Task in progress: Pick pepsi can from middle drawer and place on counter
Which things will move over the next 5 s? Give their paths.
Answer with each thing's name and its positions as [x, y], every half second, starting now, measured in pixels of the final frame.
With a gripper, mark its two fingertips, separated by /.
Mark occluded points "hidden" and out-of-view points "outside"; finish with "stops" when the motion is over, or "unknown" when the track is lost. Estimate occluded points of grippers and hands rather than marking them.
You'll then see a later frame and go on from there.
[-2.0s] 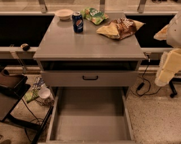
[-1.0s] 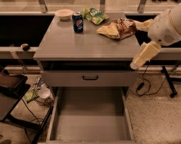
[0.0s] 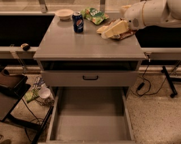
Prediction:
blue pepsi can: [78, 22] [78, 22] [78, 22] [78, 22] [78, 22] [78, 22] [78, 22] [77, 21] [76, 20] [78, 17] [85, 10]
robot gripper: [103, 37]/[120, 9] [102, 36]/[119, 11] [96, 35]/[113, 15] [88, 32]/[105, 15] [80, 30]/[98, 15] [72, 27]/[91, 13] [64, 24]/[84, 12] [66, 23]/[81, 13] [68, 21]/[77, 14] [72, 17]/[78, 13] [79, 10]/[85, 7]

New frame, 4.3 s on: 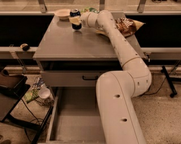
blue pepsi can: [76, 19] [83, 12] [90, 5] [94, 0] [91, 0] [94, 33] [96, 66] [96, 79] [93, 88] [88, 95] [83, 103]
robot gripper: [70, 20]/[75, 15] [77, 12]/[82, 9] [84, 5]/[90, 4] [88, 0]/[93, 0] [83, 0]/[90, 0] [86, 34]/[94, 29] [89, 68]/[98, 58] [89, 81]/[97, 72] [86, 90]/[94, 82] [82, 98]/[89, 89] [78, 105]/[83, 96]

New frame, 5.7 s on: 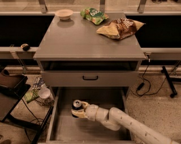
blue pepsi can: [77, 109] [75, 112] [74, 113] [74, 114] [74, 116] [72, 120] stops
robot gripper: [72, 112]/[77, 102] [69, 114]/[75, 105] [68, 115]/[74, 106] [68, 116]/[74, 107] [67, 118]/[73, 106] [67, 125]/[80, 102] [68, 125]/[80, 102] [73, 130]/[84, 105] [80, 126]/[92, 100] [85, 124]/[97, 96] [85, 122]/[97, 94]

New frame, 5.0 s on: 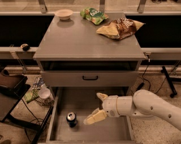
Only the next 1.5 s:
robot gripper: [85, 122]/[97, 94] [93, 118]/[103, 86] [103, 111]/[111, 76] [110, 105]/[118, 69]

